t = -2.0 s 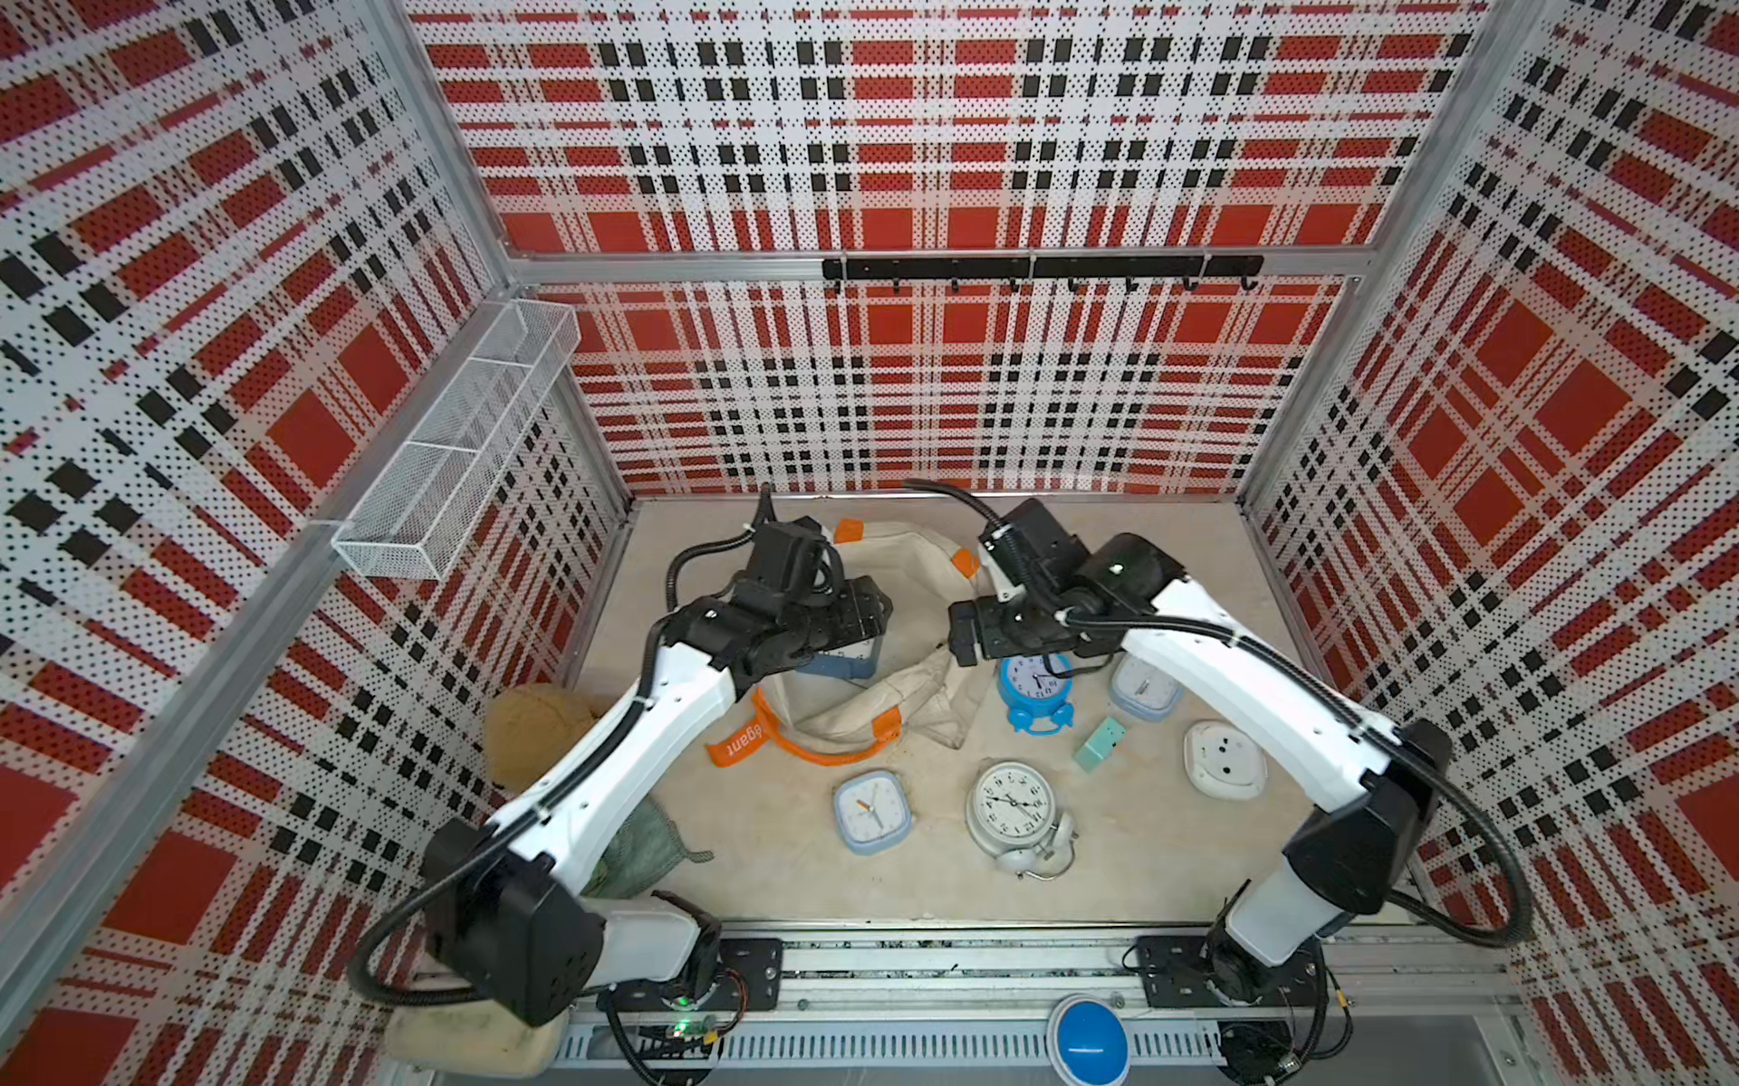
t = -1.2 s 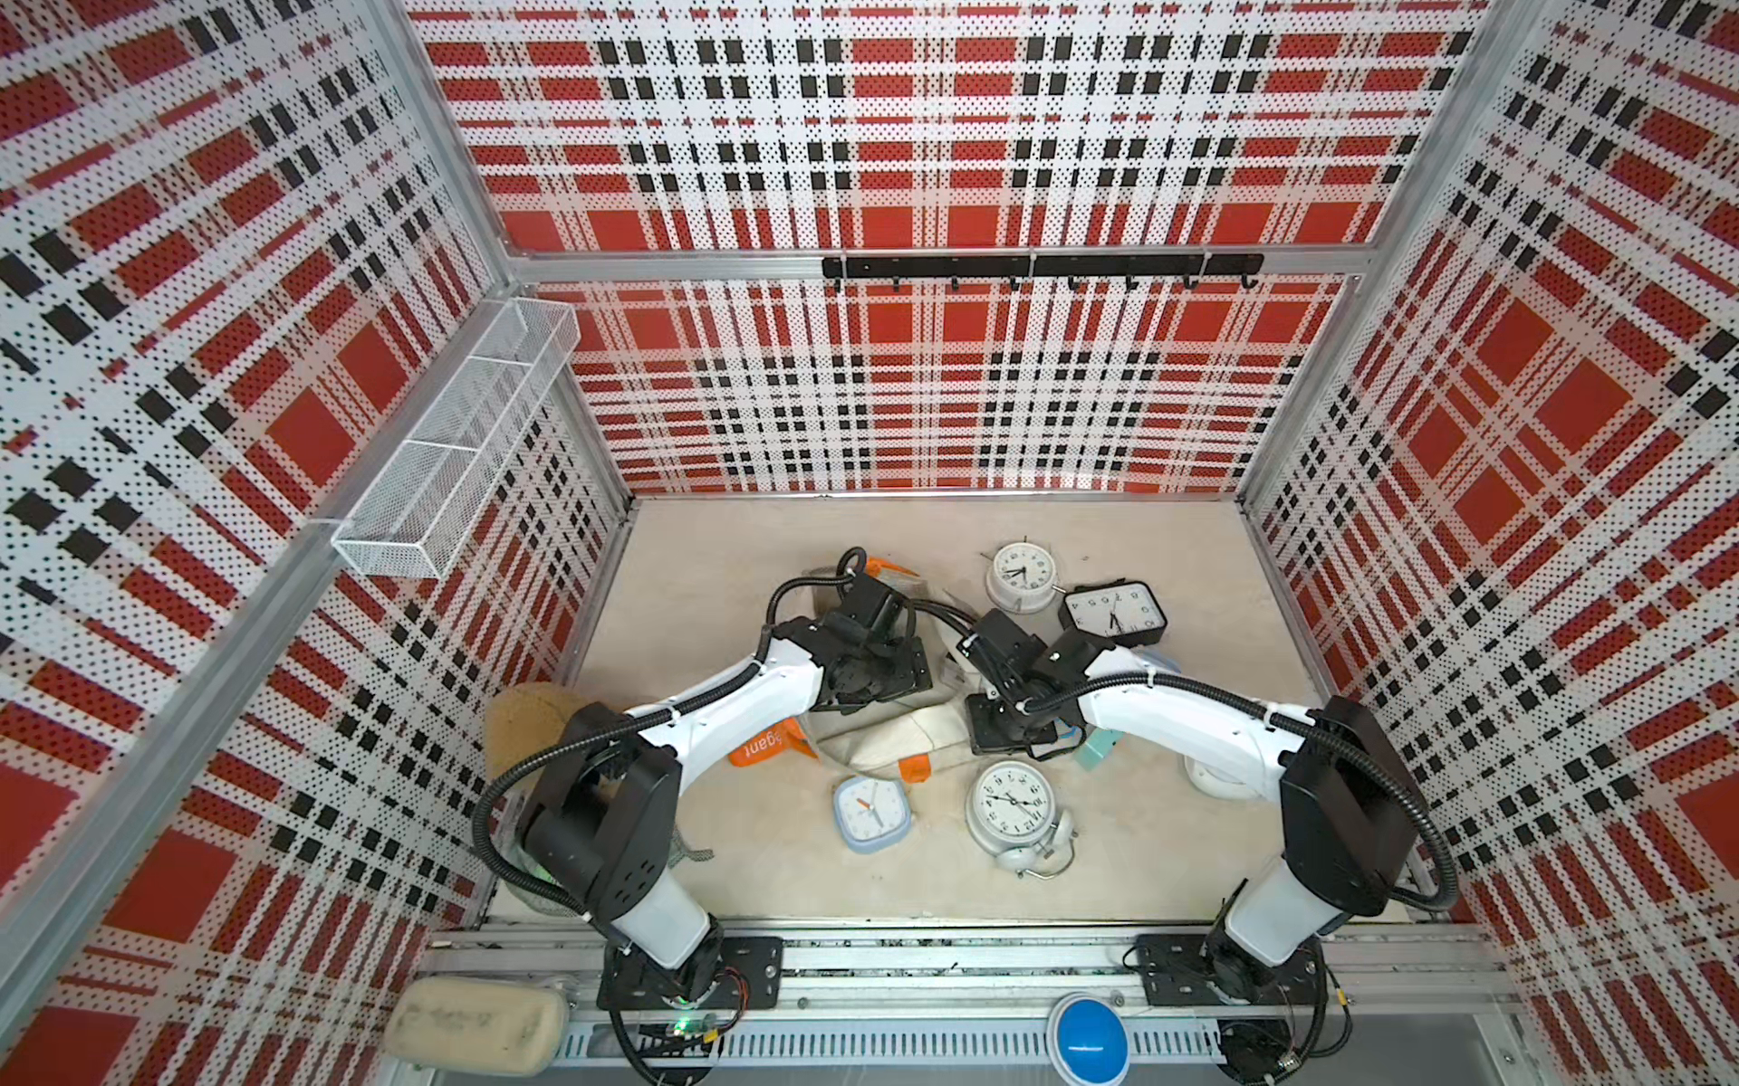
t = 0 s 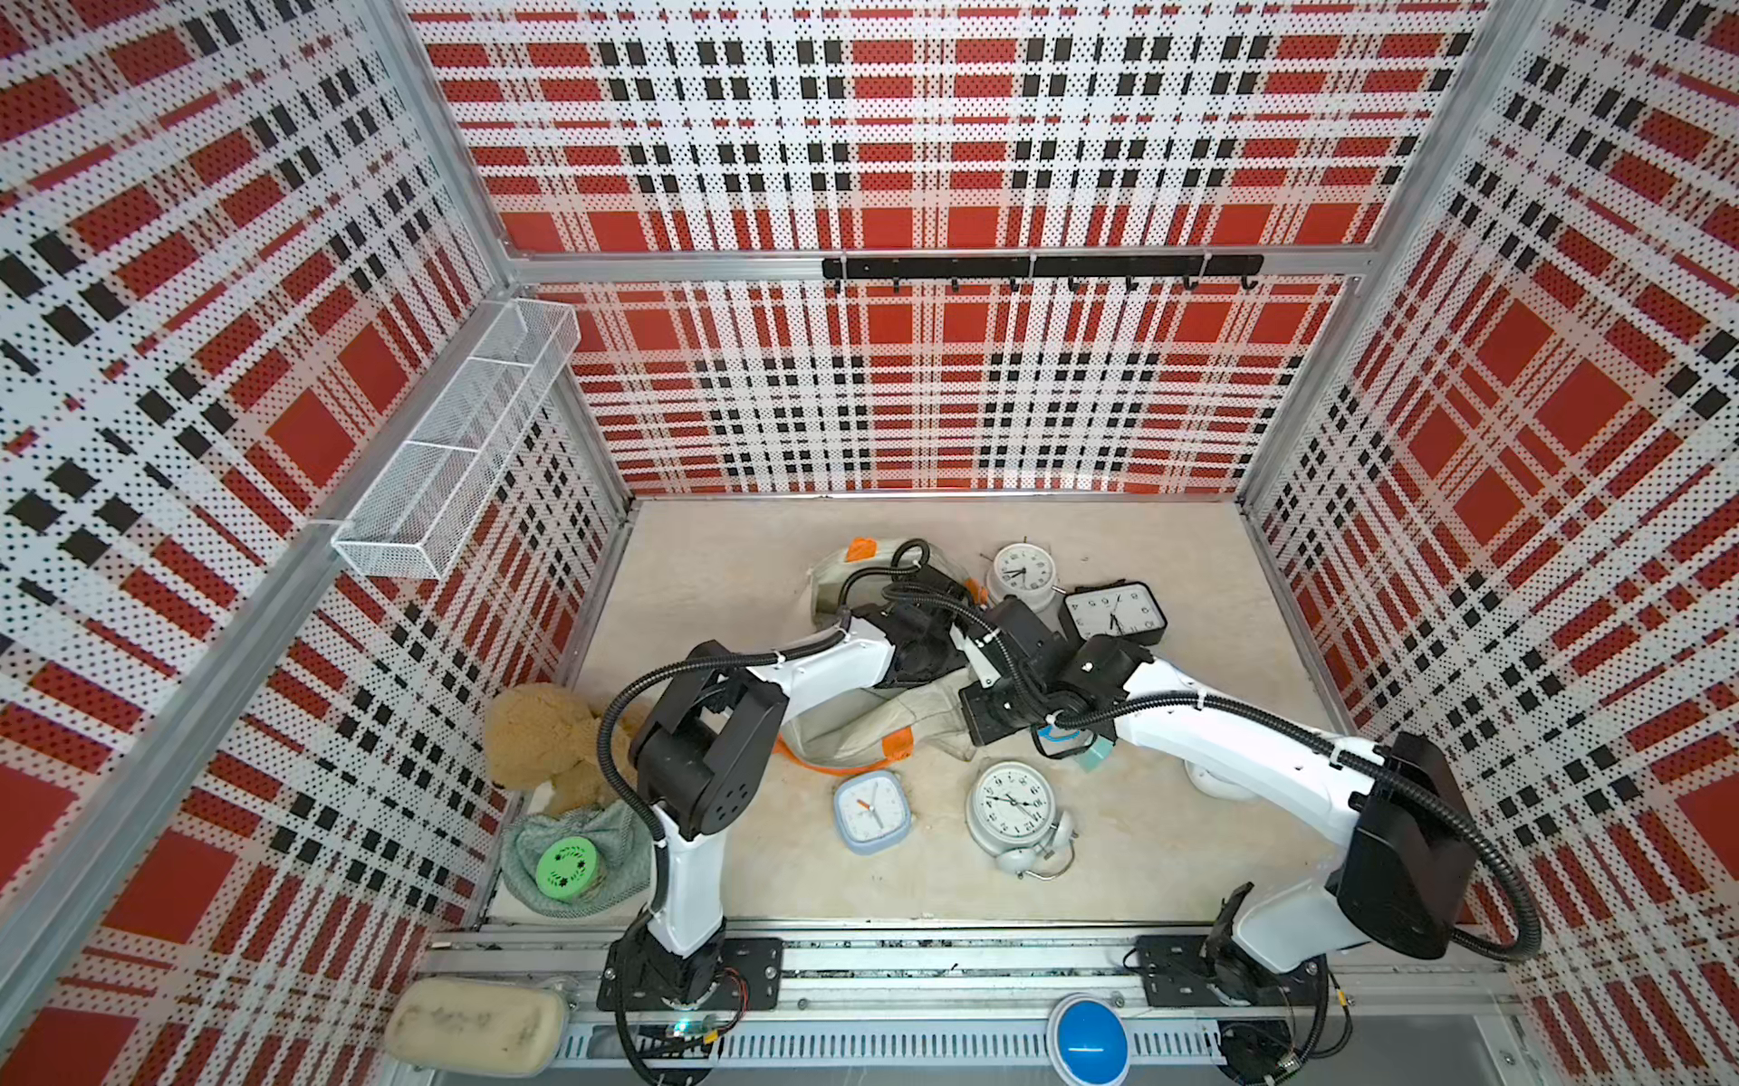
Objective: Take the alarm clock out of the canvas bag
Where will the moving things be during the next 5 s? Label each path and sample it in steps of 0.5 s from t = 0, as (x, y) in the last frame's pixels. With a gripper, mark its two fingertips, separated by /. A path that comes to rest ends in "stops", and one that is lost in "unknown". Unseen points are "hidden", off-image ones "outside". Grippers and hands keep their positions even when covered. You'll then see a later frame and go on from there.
robot's left gripper: (931, 669)/(967, 658) (884, 693)/(916, 687) (834, 693)/(873, 678) (873, 715)/(925, 691) (912, 716)/(964, 683) (928, 702)/(970, 660) (958, 691)/(981, 661) (971, 679)/(980, 663) (915, 689)/(926, 674) (878, 626)/(894, 615) (918, 558)/(942, 562)
robot's right gripper: (969, 711)/(970, 710) (991, 687)/(992, 686) (1004, 698)/(1005, 698) (998, 741)/(999, 740) (994, 749)/(995, 749) (992, 750)/(993, 749) (990, 751)/(990, 750) (990, 750)/(991, 749) (990, 744)/(991, 743) (948, 713)/(981, 675) (1082, 515)/(1135, 520)

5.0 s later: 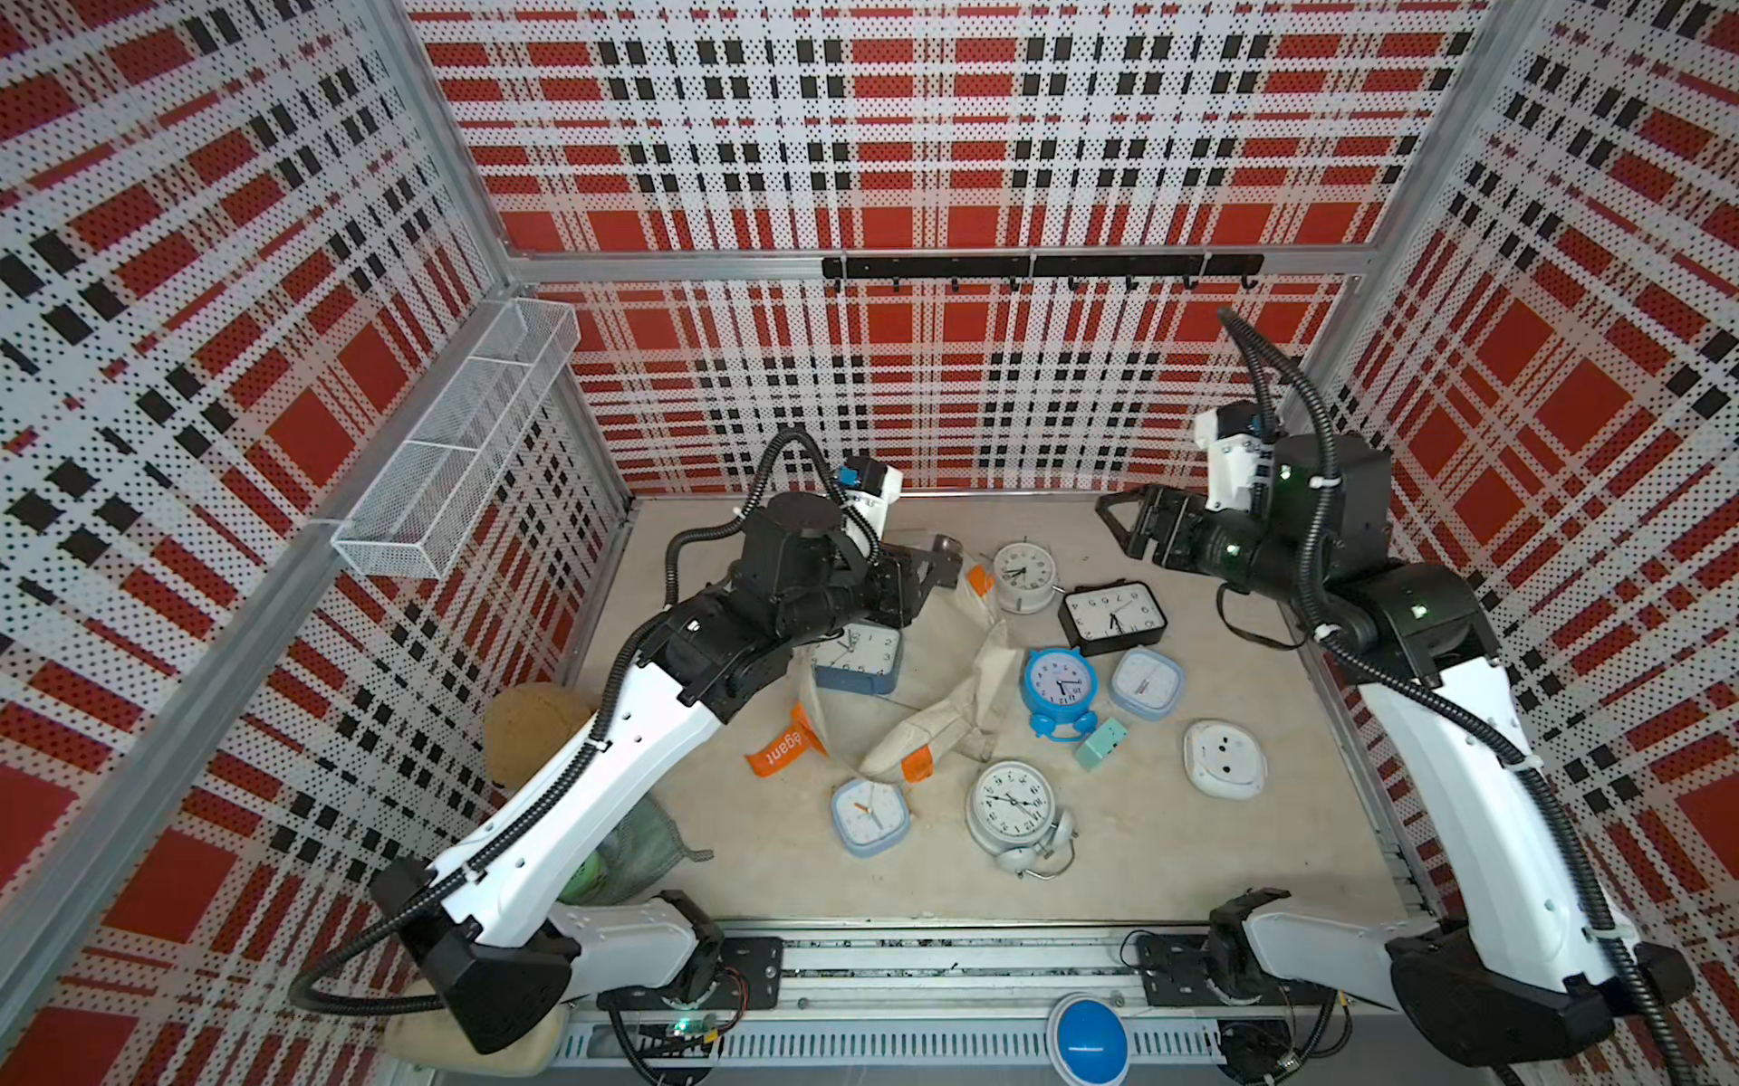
small grey square alarm clock: (943, 562) (888, 814) (878, 882) stops
robot's left gripper: (924, 558)/(948, 564) (990, 582)/(1012, 599) (860, 567)/(908, 570) (734, 599)/(800, 575) (753, 663)/(818, 635) (791, 688)/(833, 675) (807, 699)/(828, 694) (809, 697)/(829, 692) (809, 697)/(830, 692) (809, 697)/(829, 692) (805, 689)/(810, 688)
robot's right gripper: (1094, 506)/(1144, 517) (1062, 592)/(1093, 631) (1016, 679)/(1058, 695) (963, 680)/(1009, 662) (873, 639)/(925, 639) (864, 651)/(909, 681) (857, 663)/(897, 700) (858, 662)/(881, 692) (861, 658)/(879, 682) (858, 651)/(872, 670) (859, 647)/(871, 663)

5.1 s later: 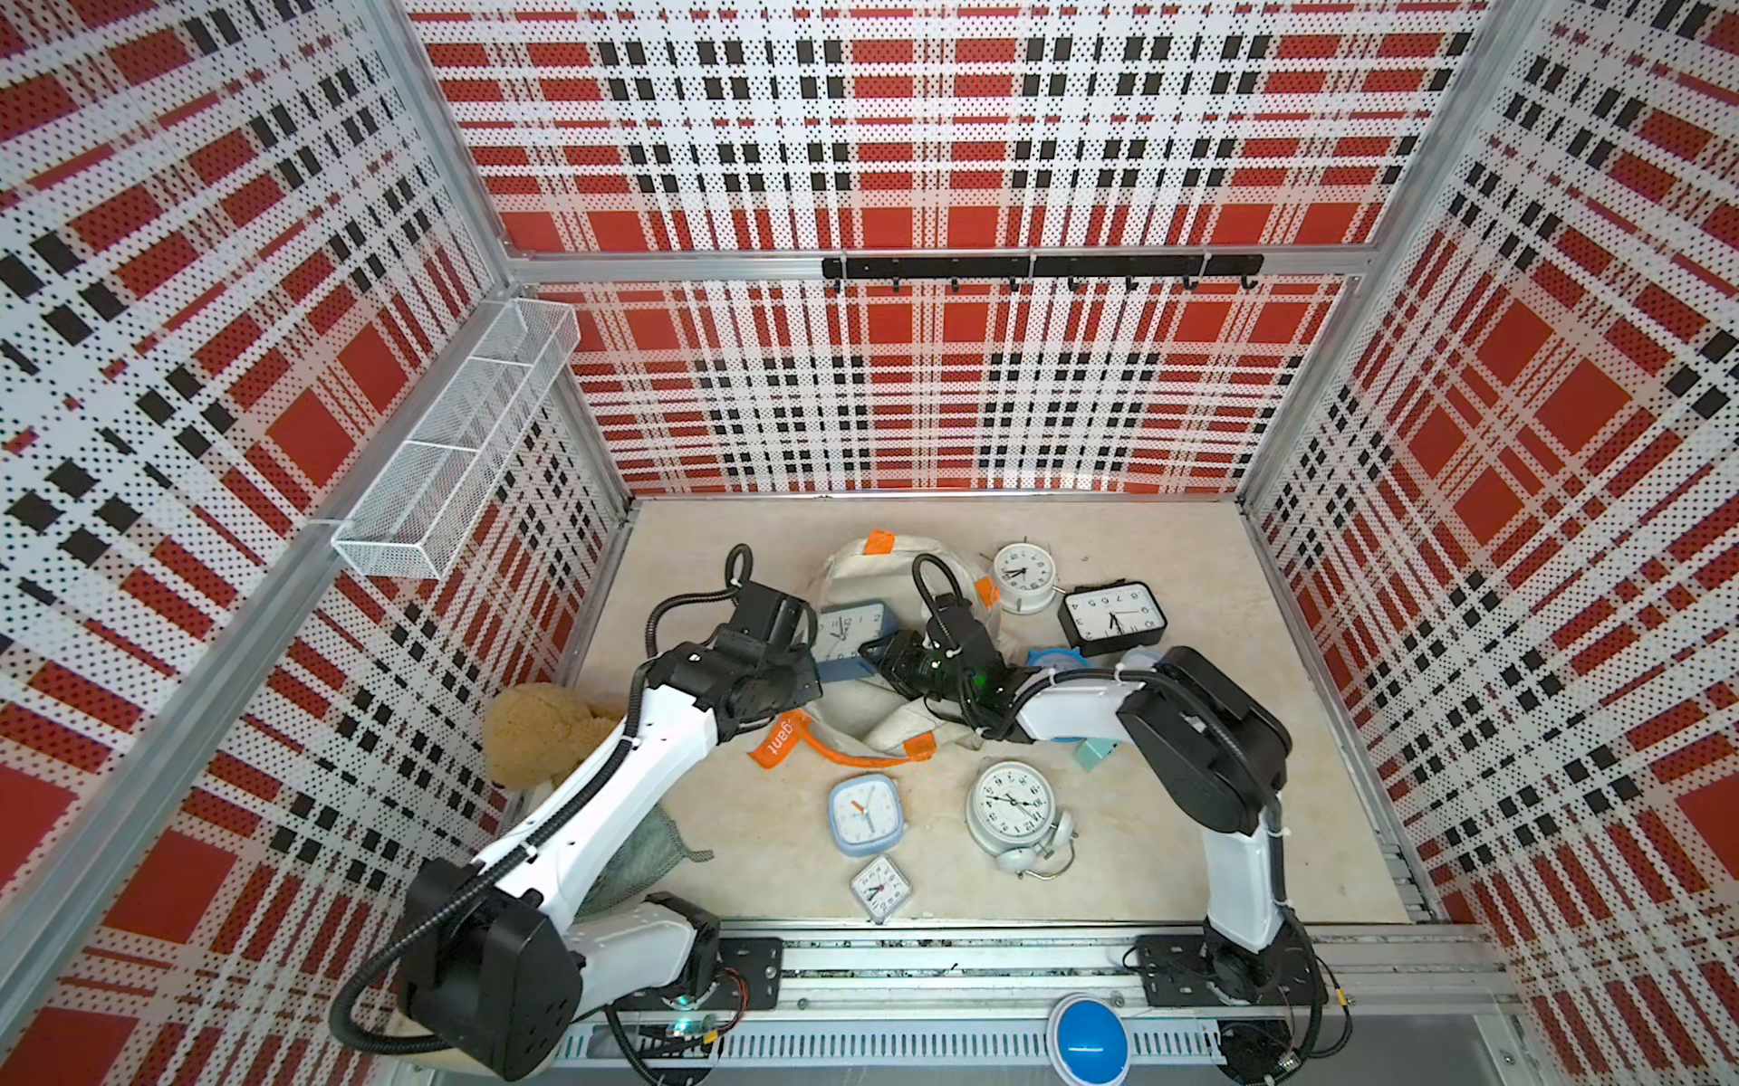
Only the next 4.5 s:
canvas bag with orange handles: (888, 652) (842, 616) (779, 597) (768, 601) (769, 603) stops
blue rectangular alarm clock: (853, 641) (842, 584) (922, 523) (973, 613) (969, 647) (954, 658) stops
robot's left gripper: (793, 682)/(797, 681) (743, 630)/(747, 628) (683, 616)/(687, 613) (664, 601)/(712, 571) (740, 539)/(806, 528) (763, 540)/(829, 535) (740, 575)/(808, 564) (707, 605)/(776, 603) (709, 633)/(774, 636) (713, 627)/(778, 630)
robot's right gripper: (863, 647)/(877, 662) (859, 595)/(881, 601) (930, 534)/(951, 540) (999, 615)/(1021, 622) (974, 661)/(995, 669) (978, 653)/(1006, 666) (988, 641)/(1023, 653) (1132, 563)/(1191, 564) (1135, 646)/(1202, 649) (1124, 638)/(1188, 637)

